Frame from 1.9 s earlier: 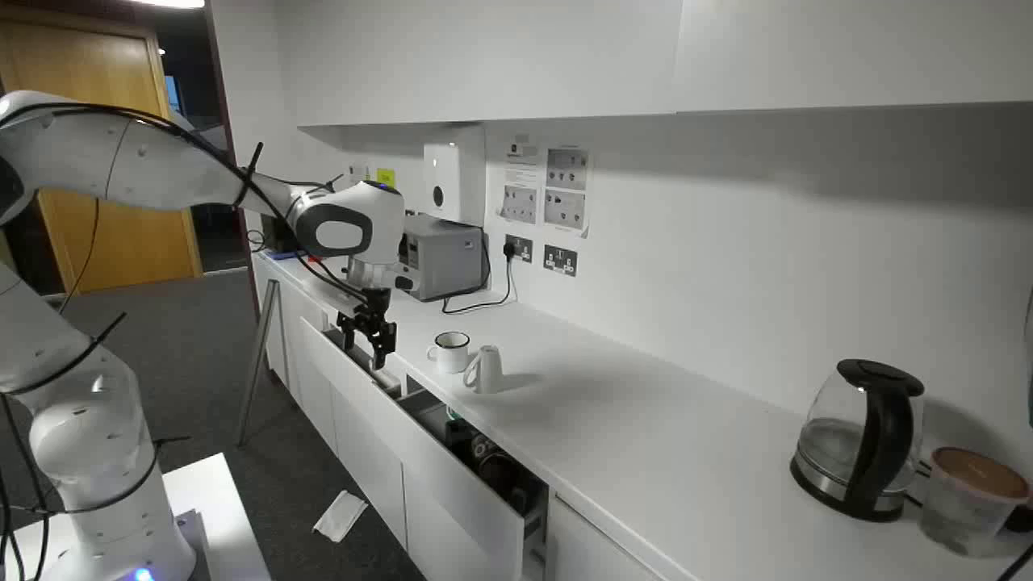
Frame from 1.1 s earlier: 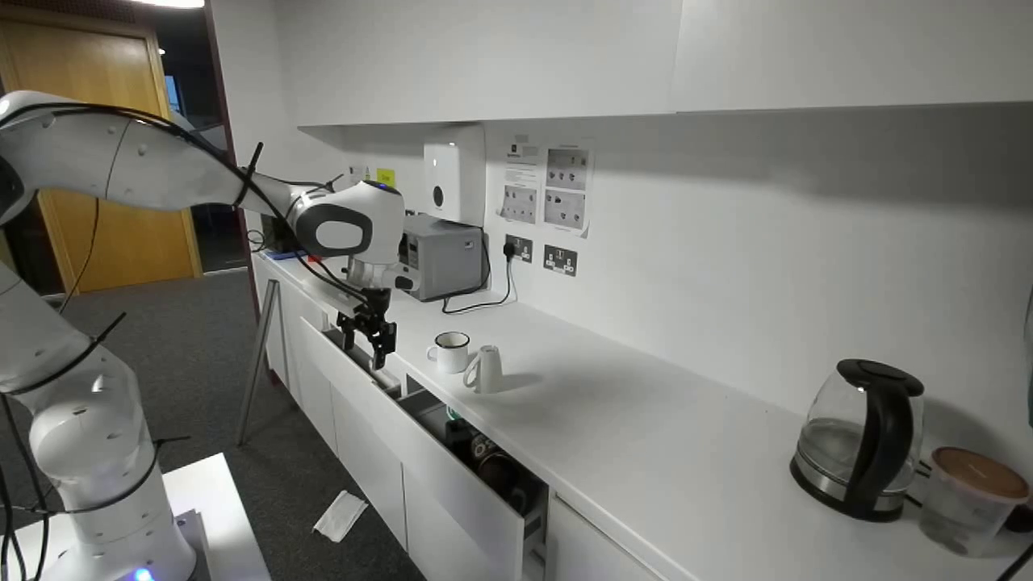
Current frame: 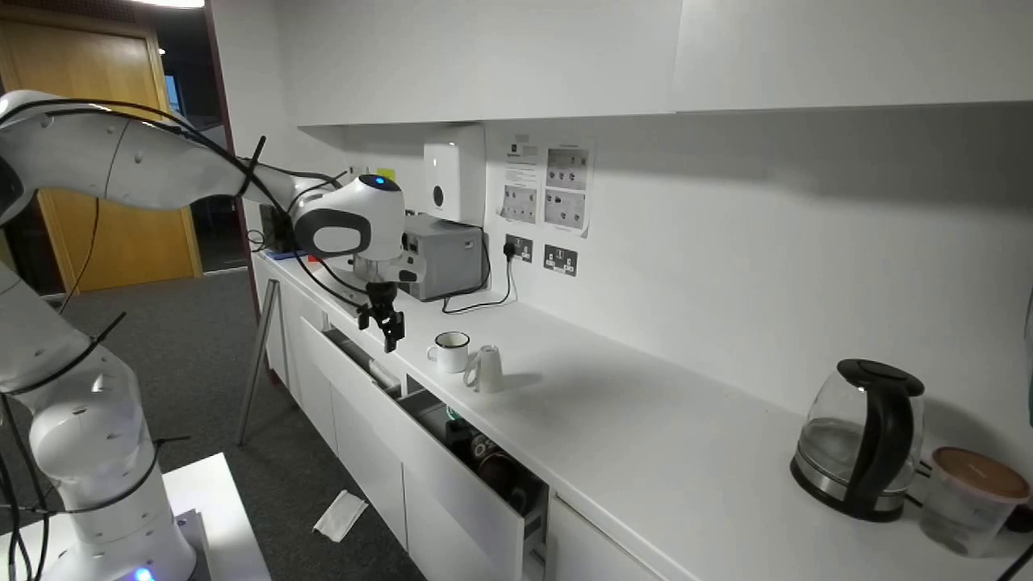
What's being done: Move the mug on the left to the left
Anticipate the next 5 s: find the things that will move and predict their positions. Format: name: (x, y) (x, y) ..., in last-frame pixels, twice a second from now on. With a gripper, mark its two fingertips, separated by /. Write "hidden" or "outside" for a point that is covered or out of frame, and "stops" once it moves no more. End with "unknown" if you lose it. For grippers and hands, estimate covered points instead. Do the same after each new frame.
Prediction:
gripper: (390, 352)/(366, 331) (404, 335)/(385, 313) (419, 309)/(409, 288) (410, 308)/(408, 288) (396, 310)/(404, 289) (396, 310)/(408, 288) (399, 313)/(412, 292) (415, 315)/(429, 294) (431, 313)/(445, 292) (435, 328)/(450, 309) (435, 339)/(451, 322)

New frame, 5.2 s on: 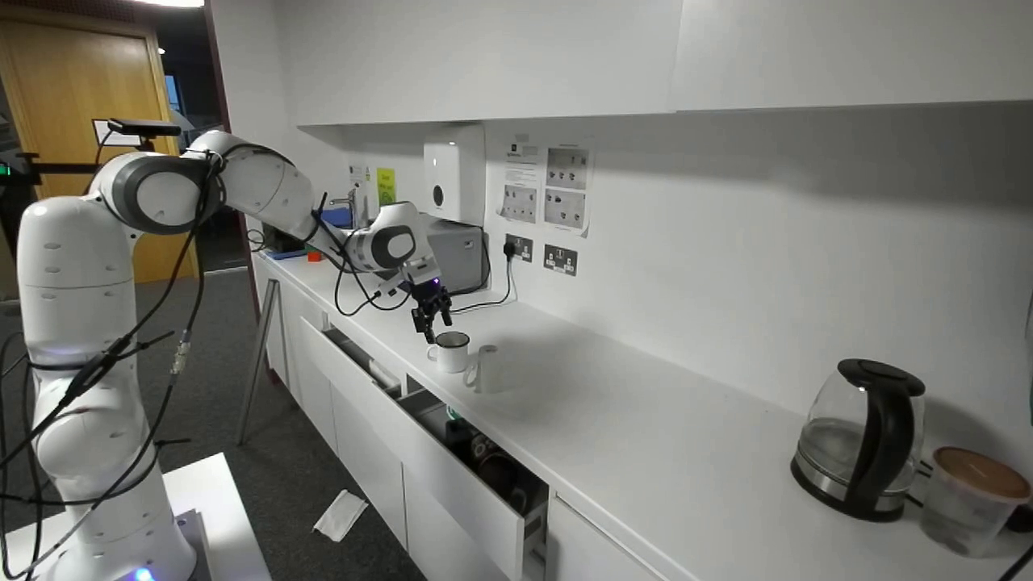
white enamel mug with black rim: (450, 352) (450, 352) (450, 352) (451, 352) (452, 352) (451, 349) (449, 343) (445, 331) (438, 311) (434, 302) (432, 301)
gripper: (434, 343)/(449, 326) (439, 352)/(452, 335) (440, 356)/(453, 339) (439, 361)/(452, 345) (443, 364)/(452, 353) (446, 361)/(447, 359) (444, 359)/(445, 358) (443, 338)/(444, 336) (438, 316)/(439, 315) (435, 307)/(435, 306) (438, 304)/(437, 303)

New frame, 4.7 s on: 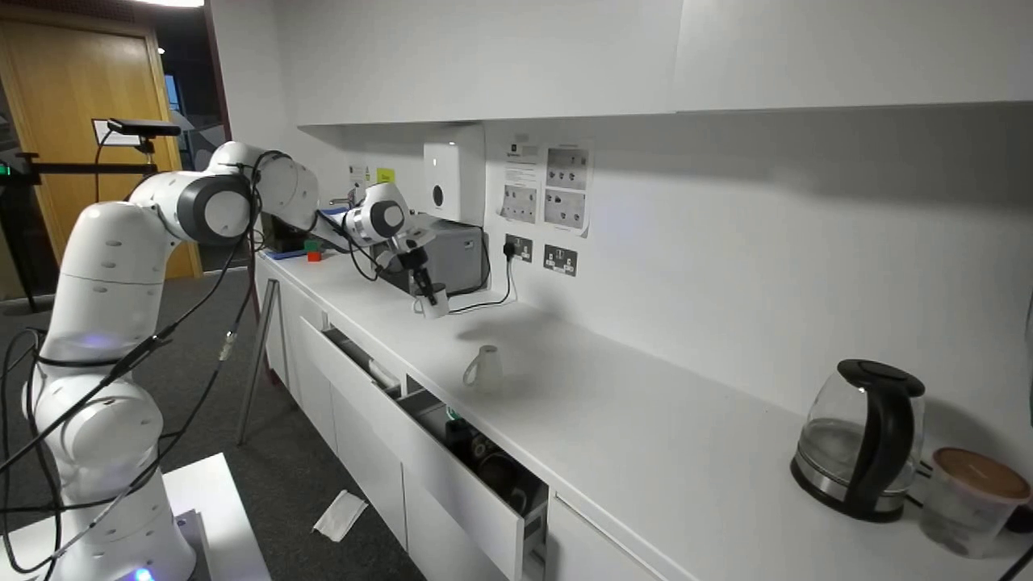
white enamel mug with black rim: (433, 300) (431, 302) (423, 307) (419, 308) (416, 308) (420, 307) (425, 308) (428, 316) (429, 322) stops
gripper: (436, 305)/(436, 304) (438, 304)/(437, 304) (434, 309)/(433, 308) (428, 310)/(426, 310) (427, 311)/(426, 310) (431, 310)/(430, 310) (438, 311)/(436, 310) (440, 319)/(438, 319) (441, 326)/(440, 325) stops

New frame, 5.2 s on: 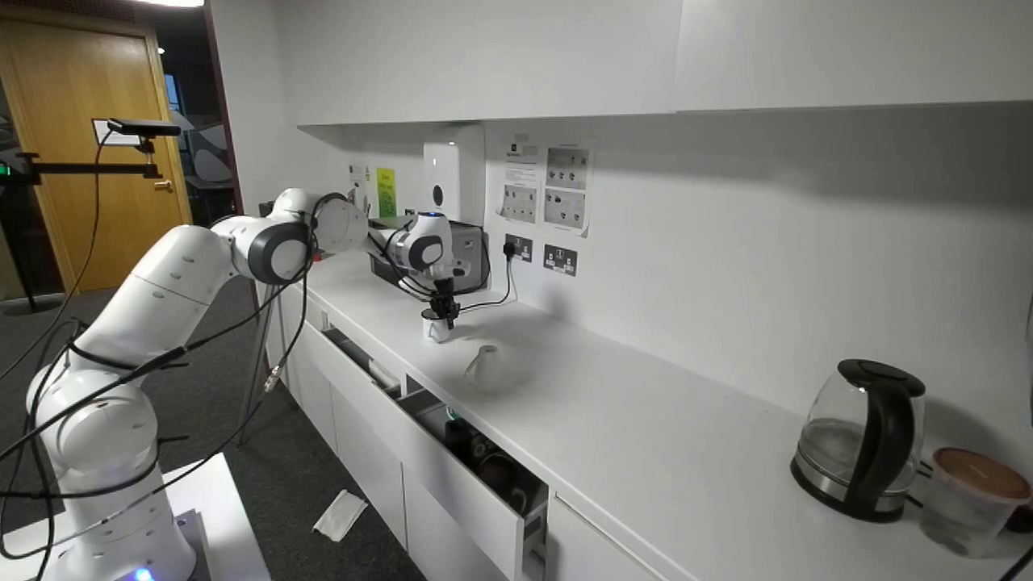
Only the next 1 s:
gripper: (451, 330)/(444, 326) (457, 328)/(441, 318) (461, 304)/(445, 291)

